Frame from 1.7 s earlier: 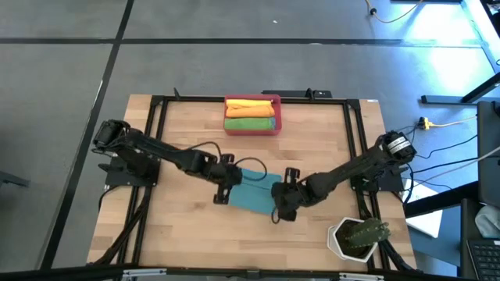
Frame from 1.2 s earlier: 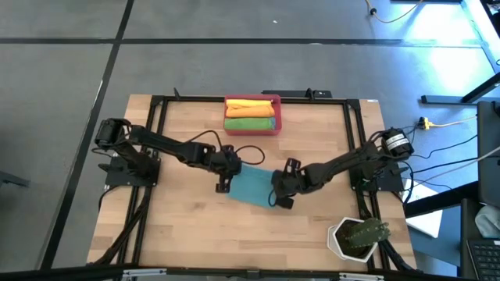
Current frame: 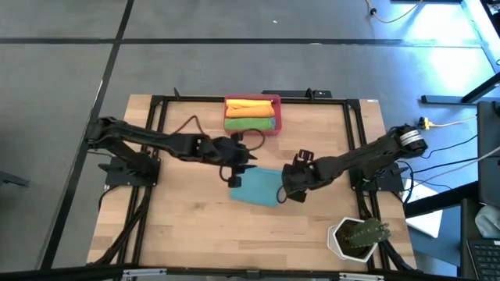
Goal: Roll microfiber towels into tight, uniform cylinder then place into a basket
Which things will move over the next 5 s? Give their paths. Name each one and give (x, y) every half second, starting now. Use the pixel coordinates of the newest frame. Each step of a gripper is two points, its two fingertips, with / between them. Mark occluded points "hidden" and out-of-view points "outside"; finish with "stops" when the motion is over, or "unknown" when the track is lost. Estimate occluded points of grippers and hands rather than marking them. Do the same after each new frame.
robot's left gripper: (256, 159)/(256, 165) (265, 162)/(265, 168) (262, 165)/(262, 170) (263, 170)/(263, 174) (254, 190)/(253, 195) (246, 195)/(245, 199) (237, 195)/(234, 204) (236, 193)/(232, 202) (237, 193)/(233, 200) (234, 195)/(233, 196) (234, 197)/(234, 197)
robot's right gripper: (291, 177)/(293, 169) (278, 188)/(277, 181) (277, 187)/(277, 181) (270, 191)/(269, 187) (267, 188)/(267, 186) (267, 189)/(267, 187) (269, 210)/(268, 204) (273, 210)/(272, 200) (274, 206)/(274, 197) stops

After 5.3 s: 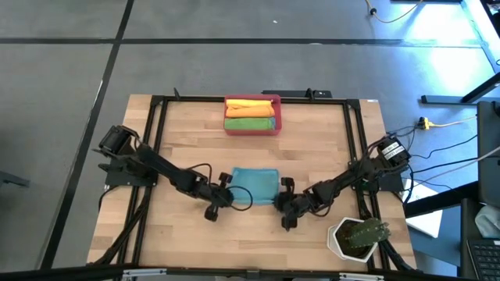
teal microfiber towel: (255, 186) (250, 197) (252, 190) (252, 185) (251, 182) (251, 180) (251, 178) stops
robot's left gripper: (232, 201)/(232, 201) (227, 210)/(227, 210) (230, 202)/(230, 202) (231, 200)/(231, 200) (234, 188)/(233, 191) (241, 176)/(238, 184) (248, 198)/(245, 206) (258, 182)/(256, 191) (256, 172)/(255, 180) (250, 177)/(249, 184) (250, 177)/(249, 185)
robot's right gripper: (274, 202)/(274, 201) (271, 214)/(271, 214) (274, 204)/(274, 203) (274, 195)/(274, 194) (272, 190)/(272, 189) (272, 189)/(272, 189) (272, 186)/(272, 185) (272, 186)/(272, 185) (272, 186)/(272, 185) (267, 185)/(268, 179) (267, 193)/(265, 184)

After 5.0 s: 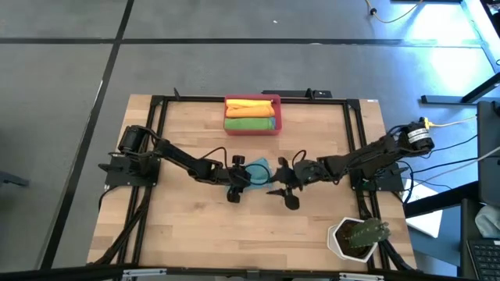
teal microfiber towel: (249, 176) (248, 175) (246, 174) (246, 173) (246, 173) (246, 173) (246, 175) (247, 183) (245, 184) (245, 189) (243, 189)
robot's left gripper: (250, 177)/(249, 185) (250, 177)/(249, 185) (252, 173)/(251, 182) (249, 185)/(247, 193) (250, 180)/(249, 191) (246, 176)/(245, 185) (244, 182)/(244, 182) (244, 191)/(244, 191) (240, 194)/(240, 194) stops
robot's right gripper: (267, 193)/(265, 183) (262, 182)/(262, 182) (263, 172)/(263, 172) (262, 172)/(263, 172) (263, 173)/(263, 172) (263, 174)/(263, 173) (262, 171)/(262, 171) (265, 167)/(266, 166) (265, 182)/(265, 181) (261, 187)/(261, 186) (247, 197)/(247, 197)

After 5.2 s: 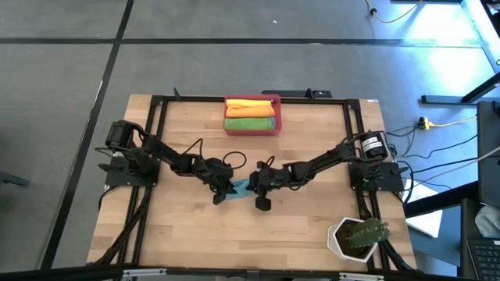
teal microfiber towel: (242, 189) (241, 186) (241, 185) (241, 184) (241, 183) (241, 181) (243, 178) (245, 178) (248, 178) (249, 163) (251, 123)
robot's left gripper: (237, 192)/(237, 193) (242, 185)/(241, 193) (242, 171)/(241, 182) (240, 182)/(239, 193) (245, 180)/(243, 190) (241, 172)/(240, 182) (242, 175)/(241, 181) (242, 180)/(242, 180) (243, 180)/(243, 180) (245, 166)/(245, 166) (245, 112)/(245, 112)
robot's right gripper: (247, 191)/(247, 190) (251, 187)/(251, 187) (251, 186)/(251, 186) (251, 185)/(251, 184) (251, 185)/(251, 185) (251, 186)/(251, 185) (250, 185)/(250, 185) (252, 185)/(252, 181) (257, 192)/(257, 188) (271, 178)/(271, 173) (274, 177)/(275, 172)

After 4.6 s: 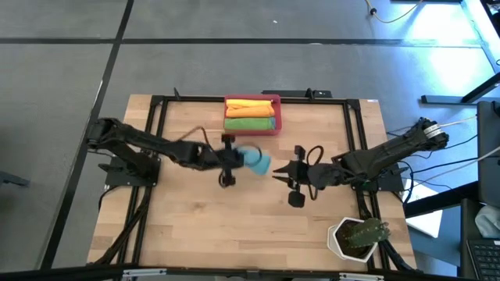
teal microfiber towel: (249, 158) (252, 114) (250, 104) (248, 113) stops
robot's left gripper: (245, 158)/(245, 158) (246, 102)/(246, 102) (252, 101)/(252, 101) (245, 116)/(245, 119) (246, 115)/(245, 125) (245, 110)/(245, 123) (236, 116)/(235, 129) (214, 124)/(214, 138) (199, 135)/(199, 148) (200, 141)/(200, 153) (203, 149)/(203, 160)
robot's right gripper: (273, 177)/(273, 172) (274, 177)/(275, 172) (275, 177)/(275, 172) (275, 175)/(276, 171) (275, 175)/(276, 171) (275, 175)/(276, 171) (287, 173)/(287, 168) (311, 165)/(311, 160) (320, 166)/(319, 161) (315, 172)/(315, 168) (315, 171)/(314, 167)

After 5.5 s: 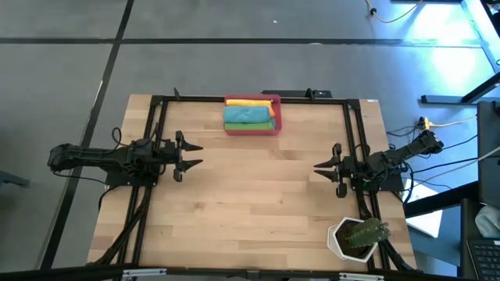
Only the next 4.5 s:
robot's right gripper: (315, 171)/(314, 167) (315, 171)/(314, 167) (326, 196)/(323, 192) (337, 208)/(333, 205) stops

